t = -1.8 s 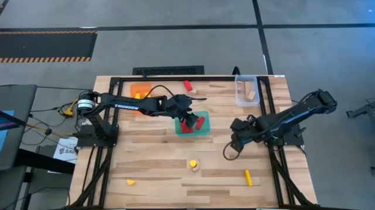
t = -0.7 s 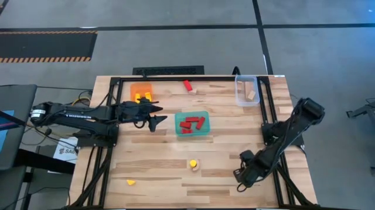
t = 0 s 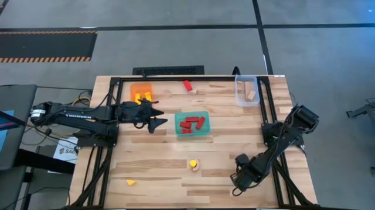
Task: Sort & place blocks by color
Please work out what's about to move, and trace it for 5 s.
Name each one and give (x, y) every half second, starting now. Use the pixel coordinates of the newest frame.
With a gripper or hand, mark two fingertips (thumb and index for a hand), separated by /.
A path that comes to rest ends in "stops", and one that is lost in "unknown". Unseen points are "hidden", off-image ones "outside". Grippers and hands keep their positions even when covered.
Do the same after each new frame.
long yellow block: hidden (223, 125) (181, 109) (174, 115) (173, 115) (173, 117) (173, 118) (162, 110) (148, 99) (140, 93) (140, 93)
robot's left gripper: (165, 113)/(168, 120) (164, 119)/(167, 126) (169, 117)/(169, 124) (169, 112)/(170, 120) (176, 113)/(176, 120) (176, 117)/(176, 120) (176, 120)/(176, 120) (153, 98)/(154, 99) (140, 88)/(143, 89) (141, 91)/(147, 93) (158, 128)/(159, 135)
robot's right gripper: (246, 174)/(247, 174) (223, 128)/(225, 127) (179, 110)/(180, 108) (172, 115)/(172, 114) (171, 115)/(171, 114) (171, 116)/(171, 115) (171, 118)/(171, 116) (191, 116)/(194, 111) (194, 124)/(198, 118) (201, 132)/(204, 125) (204, 133)/(207, 126)

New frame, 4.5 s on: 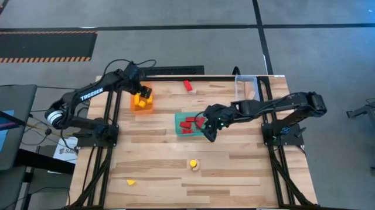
yellow triangular block: (131, 182) hidden hidden hidden hidden hidden hidden (142, 96) (142, 97) hidden (142, 98)
robot's left gripper: (141, 91)/(147, 93) (158, 128)/(159, 135) (136, 170)/(132, 179) (134, 178)/(130, 187) (135, 178)/(132, 186) (134, 180)/(133, 182) (156, 131)/(156, 133) (144, 92)/(146, 93) (141, 84)/(147, 85) (160, 100)/(163, 106) (167, 127)/(166, 135)
robot's right gripper: (201, 132)/(204, 125) (204, 133)/(207, 126) (204, 133)/(207, 125) (203, 133)/(207, 125) (203, 132)/(206, 125) (203, 132)/(206, 125) (202, 135)/(206, 128) (203, 145)/(206, 137) (206, 150)/(210, 142) (203, 155)/(205, 146) (190, 174)/(190, 164)

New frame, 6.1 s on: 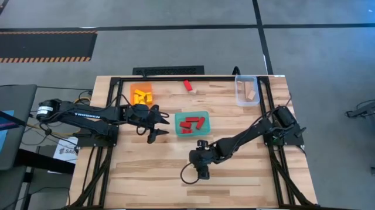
yellow cylinder block: hidden hidden hidden (204, 139) (200, 133) (196, 126) (194, 123) (194, 122) (192, 121) (191, 122) (187, 120)
robot's left gripper: (170, 124)/(169, 132) (169, 124)/(169, 132) (169, 120)/(169, 127) (175, 113)/(174, 120) (183, 117)/(182, 122) (191, 125)/(188, 130) (197, 123)/(195, 130) (198, 120)/(196, 129) (198, 121)/(196, 129) (198, 124)/(196, 129) (197, 127)/(196, 130)
robot's right gripper: (194, 169)/(194, 159) (193, 167)/(193, 157) (193, 162)/(194, 158) (200, 142)/(201, 139) (201, 121)/(202, 118) (197, 121)/(197, 118) (192, 121)/(192, 118) (192, 120)/(192, 118) (191, 119)/(191, 117) (189, 122)/(190, 120) (189, 126)/(189, 123)

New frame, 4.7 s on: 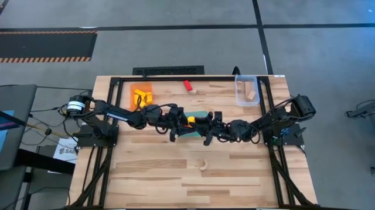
yellow cylinder block: (191, 122) (184, 118) (177, 113) (159, 98) (141, 89) hidden hidden hidden hidden (142, 91) (142, 91)
robot's left gripper: (198, 124)/(196, 130) (197, 127)/(196, 131) (189, 119)/(189, 123) (161, 101)/(163, 103) (141, 94)/(144, 94) (138, 95)/(148, 95) (161, 96)/(167, 104) (169, 113)/(172, 124) (169, 120)/(170, 132) stops
robot's right gripper: (189, 123)/(190, 120) (188, 128)/(189, 124) (192, 130)/(194, 122) (195, 132)/(199, 124) (194, 134)/(197, 127) (192, 133)/(196, 126) (200, 154)/(200, 145) (209, 166)/(204, 154) (207, 176)/(202, 164) (205, 172)/(200, 161) (205, 167)/(203, 164)

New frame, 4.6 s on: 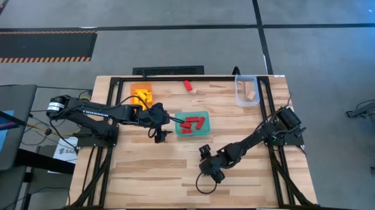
robot's left gripper: (171, 119)/(173, 132) (171, 119)/(173, 131) (171, 118)/(174, 130) (174, 117)/(178, 128) (177, 113)/(183, 121) (175, 112)/(183, 118) (161, 77)/(170, 80) (179, 71)/(180, 82) (191, 77)/(187, 87) (190, 82)/(186, 91) (190, 86)/(185, 95)
robot's right gripper: (205, 171)/(200, 161) (206, 167)/(204, 164) (225, 135)/(225, 132) (248, 94)/(250, 93) (245, 87)/(249, 86) (242, 83)/(250, 81) (231, 85)/(238, 84) (225, 96)/(232, 94) (224, 108)/(231, 104) (223, 110)/(230, 107) (222, 111)/(229, 108)

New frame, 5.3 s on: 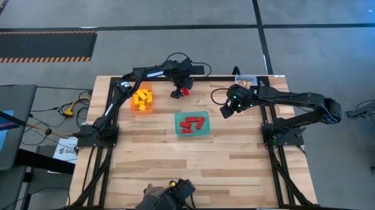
red rectangular block: (185, 90) (183, 93) (188, 96) (193, 112) (197, 124) (198, 128) stops
human hand: (168, 189)/(150, 184) (162, 198)/(145, 197) outside outside outside outside outside outside outside outside outside
robot's left gripper: (186, 87)/(182, 96) (181, 92)/(180, 95) (190, 96)/(190, 98) (198, 122)/(198, 125) (196, 119)/(198, 125) (196, 98)/(199, 109) (198, 93)/(202, 101) (199, 95)/(201, 105) (197, 92)/(198, 102) (193, 84)/(198, 92) (172, 53)/(180, 60)
robot's right gripper: (222, 112)/(229, 108) (220, 112)/(227, 109) (223, 114)/(229, 109) (224, 116)/(230, 110) (225, 113)/(230, 106) (228, 113)/(235, 107) (231, 120)/(238, 115) (232, 119)/(239, 114) (233, 116)/(239, 112) (232, 110)/(239, 107) (207, 100)/(213, 96)

